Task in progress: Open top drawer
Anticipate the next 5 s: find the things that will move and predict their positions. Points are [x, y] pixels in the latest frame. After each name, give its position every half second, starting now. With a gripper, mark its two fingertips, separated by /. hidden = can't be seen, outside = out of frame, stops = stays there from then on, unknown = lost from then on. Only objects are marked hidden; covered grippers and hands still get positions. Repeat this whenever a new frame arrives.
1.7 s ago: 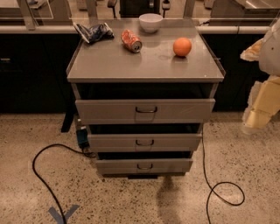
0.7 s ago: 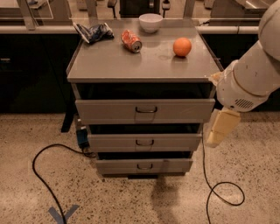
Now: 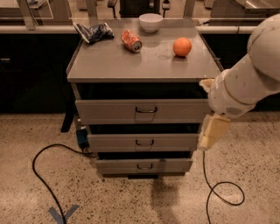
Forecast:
robot gripper with yellow fingers: [200, 83]/[202, 149] [176, 94]/[181, 154] [164, 96]/[169, 149] [160, 94]/[163, 141] [161, 94]/[163, 140] [165, 93]/[164, 137] [166, 94]/[164, 137] [166, 96]/[164, 138] [166, 96]/[164, 138] [164, 96]/[163, 139] [163, 98]/[162, 141]

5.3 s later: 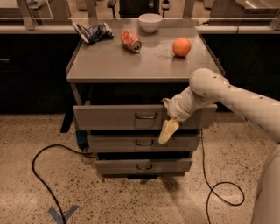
grey drawer with metal handle: [145, 92] [146, 96] [146, 100] [146, 105] [146, 109] [146, 114] [147, 118] [147, 120] [147, 125] [147, 128] [147, 129]
robot gripper with yellow fingers: [162, 100]/[161, 143] [162, 104]/[161, 146] [163, 110]/[161, 154] [166, 117]/[162, 164] [168, 125]/[164, 174] [170, 129]/[166, 179] [172, 133]/[168, 185] [171, 137]/[167, 190] [174, 144]/[169, 199] [176, 149]/[171, 204] [176, 150]/[171, 206]

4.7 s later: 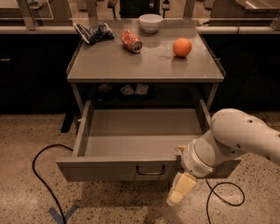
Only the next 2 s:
grey drawer with metal handle: [147, 128] [147, 129] [148, 132] [148, 136] [148, 140]
robot gripper with yellow fingers: [176, 149]/[171, 204] [176, 150]/[171, 207] [176, 154]/[172, 212] [178, 158]/[174, 217] [179, 163]/[176, 222]

